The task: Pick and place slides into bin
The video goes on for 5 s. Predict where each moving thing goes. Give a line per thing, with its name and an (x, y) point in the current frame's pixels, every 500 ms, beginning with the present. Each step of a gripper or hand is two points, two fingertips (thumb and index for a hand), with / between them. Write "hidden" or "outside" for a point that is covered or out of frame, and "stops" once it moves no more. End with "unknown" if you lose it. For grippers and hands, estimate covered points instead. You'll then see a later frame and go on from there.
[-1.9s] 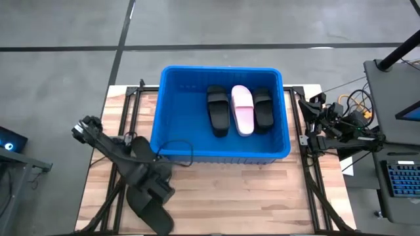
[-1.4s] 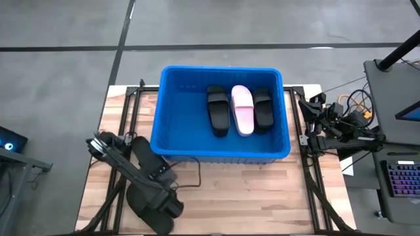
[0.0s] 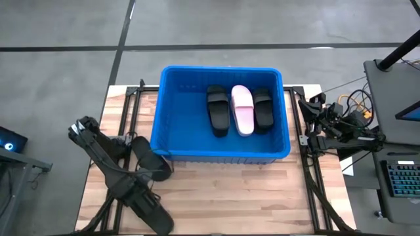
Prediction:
black slide sandal: (150, 210) (150, 210) (150, 210) (150, 210) (150, 209) (150, 207) (152, 207) (166, 209) (186, 212) (208, 199) (204, 156)
robot's left gripper: (134, 197)/(140, 200) (141, 206)/(146, 210) (143, 208)/(149, 211) (143, 205)/(148, 208) (142, 201)/(148, 204) (137, 194)/(142, 197) (143, 195)/(143, 195) (164, 192)/(164, 192) (191, 195)/(191, 195) (217, 179)/(217, 179) (226, 130)/(226, 130)
robot's right gripper: (299, 101)/(299, 101) (294, 104)/(294, 104) stops

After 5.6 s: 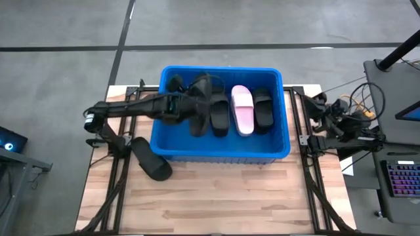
black slide sandal: (200, 105) (190, 102) (190, 108) (191, 110) (192, 113) stops
robot's left gripper: (196, 88)/(196, 88) (186, 87)/(186, 87) (189, 94)/(189, 94) (193, 96)/(193, 96) (194, 101)/(194, 101) (197, 99)/(197, 99) (197, 101)/(198, 102) (197, 99)/(200, 108) (199, 103)/(203, 114) (184, 100)/(189, 108) (185, 139)/(189, 146)
robot's right gripper: (303, 98)/(303, 98) (308, 91)/(308, 91) (309, 91)/(309, 91) (314, 88)/(314, 88) (321, 85)/(321, 85) (319, 85)/(319, 85) (320, 85)/(320, 85) (321, 85)/(321, 85) (319, 86)/(319, 86) (318, 86)/(318, 86) (313, 88)/(313, 88)

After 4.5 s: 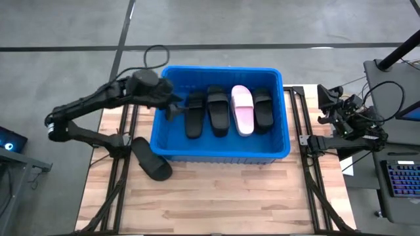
black slide sandal: (152, 159) (152, 159) (152, 159) (152, 159) (152, 159) (152, 159) (152, 159) (152, 159) (151, 158) (148, 160) (141, 168)
robot's left gripper: (184, 100)/(189, 108) (185, 139)/(189, 146) (176, 177)/(185, 185) (149, 169)/(160, 178) (151, 169)/(161, 177) (148, 173)/(158, 179) (142, 169)/(152, 175) (141, 164)/(151, 169) (147, 165)/(148, 166) (145, 166)/(145, 166) (135, 178)/(135, 178)
robot's right gripper: (318, 86)/(318, 86) (313, 88)/(313, 88) (299, 96)/(299, 96) stops

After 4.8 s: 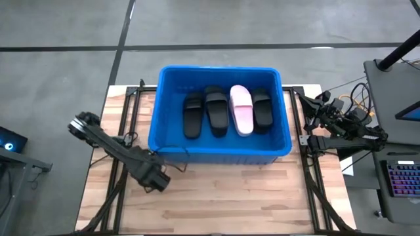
black slide sandal: (144, 165) (137, 172) (139, 181) (143, 194) (172, 210) (213, 170) (210, 109) (192, 101) (186, 105) (188, 107) (190, 109)
robot's left gripper: (142, 172)/(142, 172) (135, 178)/(135, 178) (135, 187)/(135, 187) (136, 202)/(136, 202) (158, 217)/(158, 217) (203, 177)/(203, 177) (197, 103)/(197, 103) (181, 100)/(181, 100) (182, 109)/(182, 109) (182, 111)/(182, 111) (184, 113)/(184, 113)
robot's right gripper: (299, 96)/(299, 96) (299, 96)/(299, 96) (297, 98)/(297, 98) (295, 99)/(295, 99) (295, 99)/(295, 99) (295, 99)/(295, 99) (296, 99)/(296, 99) (298, 97)/(298, 97) (306, 93)/(306, 93) (310, 90)/(310, 90) (311, 89)/(311, 89)

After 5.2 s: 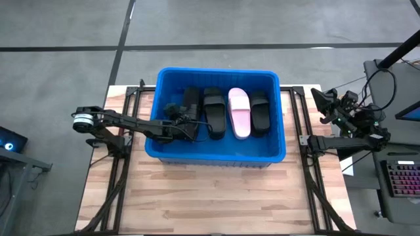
robot's left gripper: (184, 114)/(184, 114) (185, 112)/(187, 117) (185, 111)/(189, 123) (184, 107)/(188, 120) (199, 104)/(203, 114) (203, 113)/(203, 113) (178, 114)/(178, 114) (158, 120)/(158, 120) (159, 123)/(159, 123) (160, 128)/(160, 128) (160, 128)/(160, 128)
robot's right gripper: (311, 89)/(311, 89) (311, 89)/(311, 89) (311, 90)/(311, 90) (311, 90)/(311, 90) (310, 90)/(310, 90) (301, 99)/(301, 99) (293, 99)/(293, 99) (292, 90)/(292, 90) (273, 94)/(273, 94) (274, 94)/(274, 94) (260, 117)/(260, 117)

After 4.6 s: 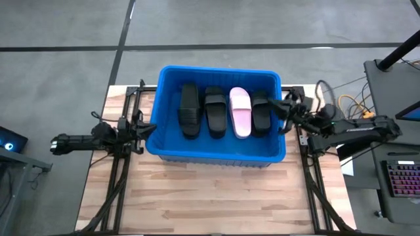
human hand: outside outside outside outside outside outside (65, 6)/(62, 10) (134, 15)/(132, 21) (203, 25)/(203, 33) (314, 34)/(311, 39) outside
robot's right gripper: (269, 98)/(269, 98) (263, 120)/(263, 120) (284, 127)/(284, 127) (282, 131)/(282, 131) (278, 131)/(278, 131) (277, 126)/(277, 126) (274, 130)/(274, 130) stops

